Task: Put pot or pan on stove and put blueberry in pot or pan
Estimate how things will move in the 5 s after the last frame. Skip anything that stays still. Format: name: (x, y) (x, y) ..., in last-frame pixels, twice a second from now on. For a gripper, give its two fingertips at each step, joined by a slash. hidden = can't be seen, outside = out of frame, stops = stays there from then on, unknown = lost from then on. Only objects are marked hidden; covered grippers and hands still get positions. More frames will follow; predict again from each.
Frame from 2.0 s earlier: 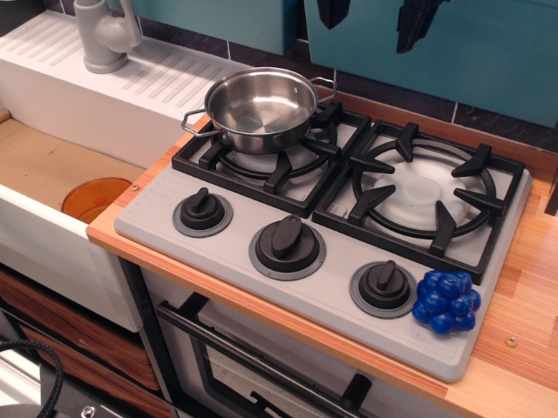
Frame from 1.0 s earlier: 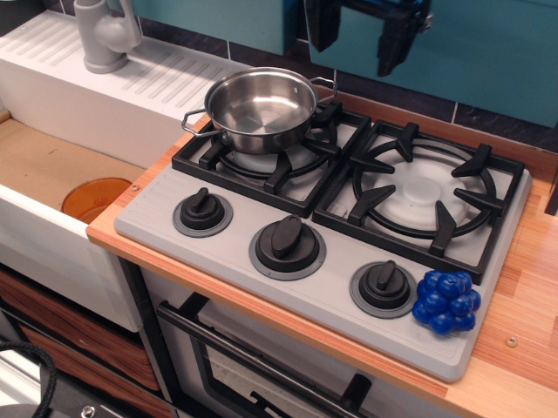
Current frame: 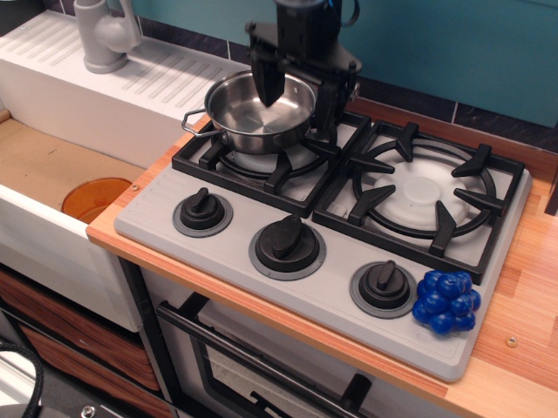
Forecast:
silver pot: (261, 110) (262, 111) (268, 116) (303, 120) (356, 122) (405, 128) (445, 149) (432, 147) (425, 154) (418, 161) (417, 163)
black robot gripper: (268, 106)/(323, 133) (281, 125)/(326, 149) (300, 133)/(323, 152) (342, 137)/(356, 152) (403, 140)/(417, 154) (458, 147)/(473, 160) (495, 173)/(513, 183) (477, 166)/(499, 178) (463, 154)/(512, 177) (450, 141)/(524, 176) (442, 173)/(523, 211)

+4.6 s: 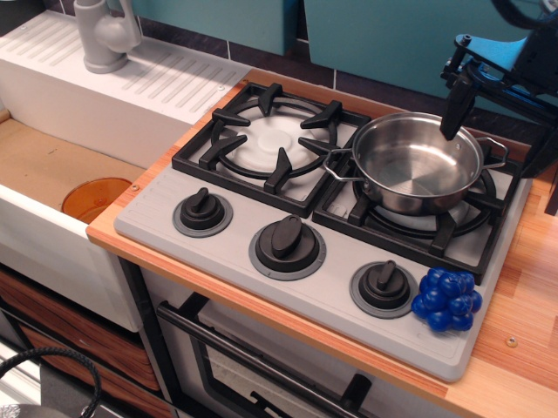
toy blueberry cluster: (447, 300) (447, 300) (446, 300) (443, 302) (438, 304) (444, 305) (452, 306) (463, 253) (419, 152) (408, 135) (418, 155)
black robot gripper: (447, 138)/(527, 176) (440, 182)/(522, 219) (426, 222)/(508, 260) (402, 258)/(481, 296) (388, 289)/(470, 325) (406, 295)/(474, 326) (416, 297)/(482, 328) (429, 246)/(494, 279) (389, 147)/(450, 179) (369, 114)/(432, 146) (363, 117)/(430, 151)

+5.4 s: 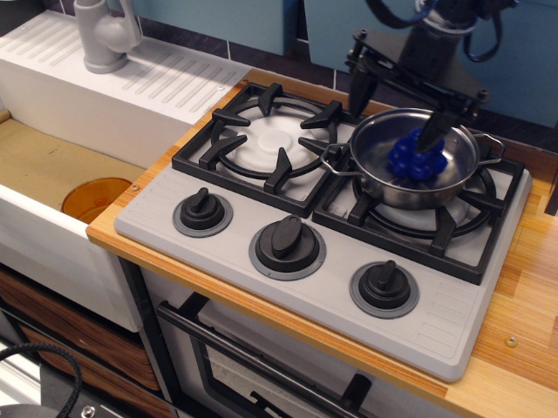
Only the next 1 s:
black robot gripper: (354, 117)/(419, 152) (356, 157)/(432, 194) (321, 179)/(397, 220)

